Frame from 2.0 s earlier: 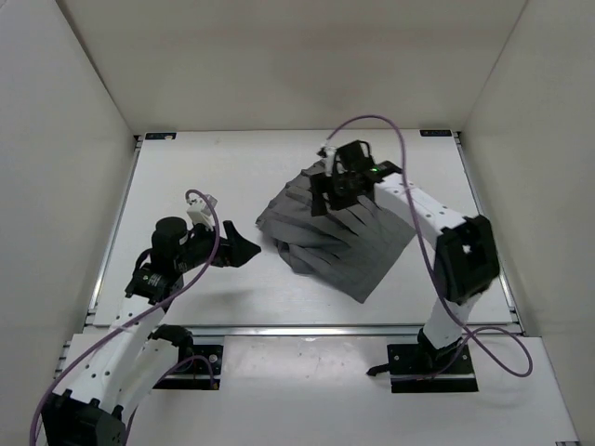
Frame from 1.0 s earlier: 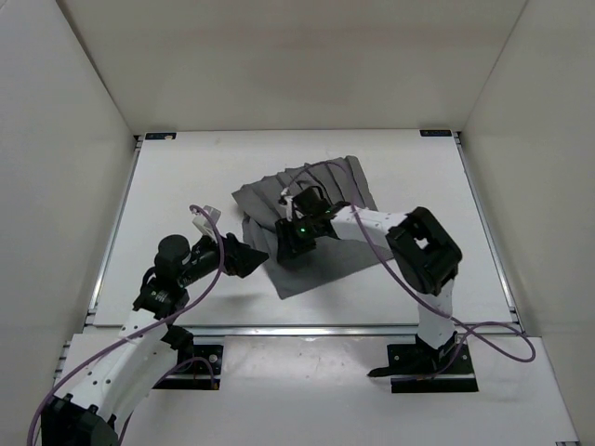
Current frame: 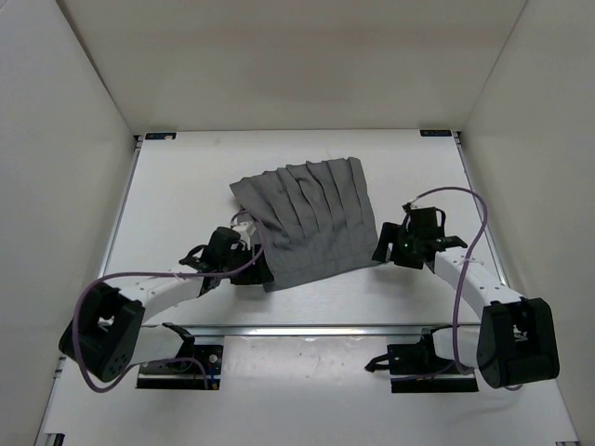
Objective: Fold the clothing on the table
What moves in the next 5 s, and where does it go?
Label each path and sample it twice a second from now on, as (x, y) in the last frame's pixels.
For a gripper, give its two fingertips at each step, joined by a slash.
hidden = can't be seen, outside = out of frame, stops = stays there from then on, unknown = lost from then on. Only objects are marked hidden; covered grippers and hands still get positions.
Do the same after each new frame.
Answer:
grey pleated skirt: (308, 221) (303, 219) (296, 216) (288, 215) (284, 216) (285, 212) (289, 175) (289, 139) (299, 198) (309, 219) (311, 222)
robot's left gripper: (257, 278)/(272, 278) (271, 278)/(271, 278) (268, 279)/(268, 279) (265, 279)/(265, 279) (264, 278)/(264, 278) (247, 257)/(247, 257) (232, 167)/(232, 167) (229, 101)/(229, 101) (238, 265)/(249, 262) (245, 272)/(261, 271) (254, 276)/(265, 276)
robot's right gripper: (374, 257)/(398, 262) (368, 251)/(390, 256) (365, 239)/(385, 245) (353, 230)/(368, 232) (350, 225)/(353, 225) (352, 227)/(355, 227) (361, 165)/(364, 164) (359, 108)/(362, 107) (363, 256)/(366, 256) (365, 258)/(376, 255) (369, 271)/(389, 261)

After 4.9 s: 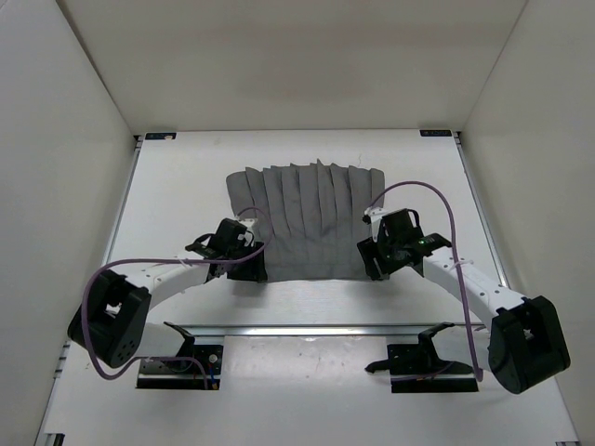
grey pleated skirt: (311, 222) (311, 222) (310, 223) (306, 231) (305, 233) (309, 225) (310, 215) (311, 213) (311, 213) (305, 210) (310, 208)
robot's left gripper: (251, 276)/(266, 277) (259, 276)/(259, 276) (256, 275)/(256, 275) (250, 266)/(250, 266) (237, 241)/(237, 241) (248, 220)/(248, 220) (244, 186)/(256, 178) (242, 221)/(255, 215) (238, 246)/(253, 240) (243, 244)/(243, 244) (249, 245)/(249, 245)
robot's right gripper: (368, 271)/(389, 261) (373, 274)/(391, 266) (375, 275)/(379, 273) (373, 272)/(377, 270) (379, 257)/(383, 255) (373, 221)/(376, 221) (356, 184)/(368, 187) (372, 209)/(392, 215) (373, 227)/(389, 237) (369, 227)/(378, 234) (382, 218)/(384, 220)

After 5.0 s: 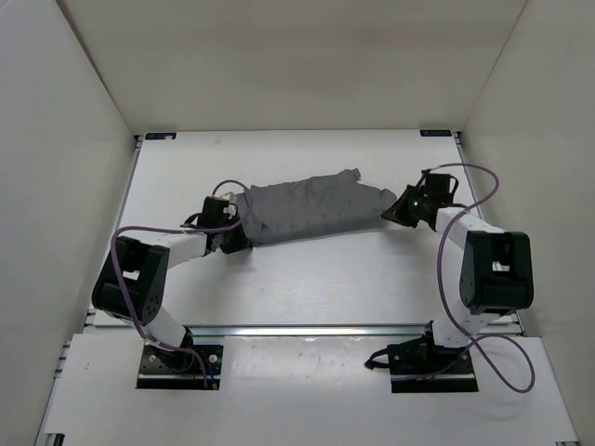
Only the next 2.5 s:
grey pleated skirt: (311, 208) (283, 201) (271, 214) (265, 218) stops
robot's left gripper: (251, 246)/(251, 246) (252, 249)/(252, 249) (251, 249)/(251, 249) (231, 250)/(239, 246) (223, 252)/(244, 242) (232, 255)/(252, 250)
robot's right gripper: (383, 214)/(385, 215) (285, 173)/(287, 172) (246, 232)/(248, 231) (247, 243)/(256, 239) (273, 226)/(285, 217) (307, 240)/(322, 234)

